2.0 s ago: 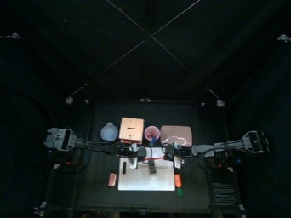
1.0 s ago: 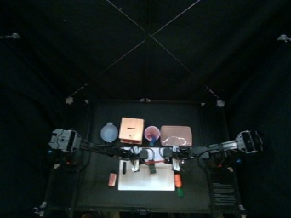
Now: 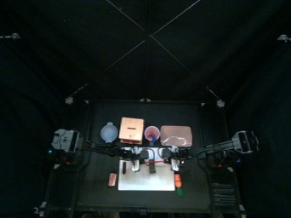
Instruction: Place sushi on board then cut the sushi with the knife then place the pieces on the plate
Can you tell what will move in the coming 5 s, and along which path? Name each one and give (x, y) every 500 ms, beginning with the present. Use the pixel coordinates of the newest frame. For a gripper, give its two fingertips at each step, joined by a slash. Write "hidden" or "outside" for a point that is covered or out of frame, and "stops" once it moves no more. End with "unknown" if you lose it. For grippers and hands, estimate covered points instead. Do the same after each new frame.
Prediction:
robot's left gripper: (145, 160)/(144, 164) (144, 160)/(144, 164) (145, 155)/(145, 159) (145, 155)/(144, 158) (145, 160)/(144, 164) (146, 162)/(146, 166) (146, 161)/(146, 166) stops

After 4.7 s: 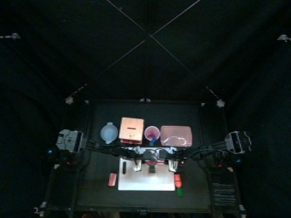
red plastic knife: (157, 163) (157, 165) (158, 169) (158, 169) (158, 169) (158, 168) (157, 169) (157, 170) (156, 172) (157, 170) (159, 167)
robot's left gripper: (146, 160)/(145, 164) (145, 162)/(145, 167) (146, 166)/(145, 170) (146, 166)/(145, 171) (146, 166)/(145, 170) (146, 165)/(145, 169) (146, 165)/(145, 169) (145, 166)/(145, 170) (144, 169)/(144, 173) (145, 168)/(145, 173) (147, 162)/(145, 167)
robot's right gripper: (168, 163)/(168, 162) (167, 167)/(167, 166) (168, 169)/(168, 168) (168, 169)/(168, 168) (168, 169)/(168, 168) (168, 169)/(168, 168) (168, 169)/(168, 168) (167, 172)/(167, 171) (168, 175)/(168, 174) (167, 173)/(167, 172) (167, 167)/(167, 166)

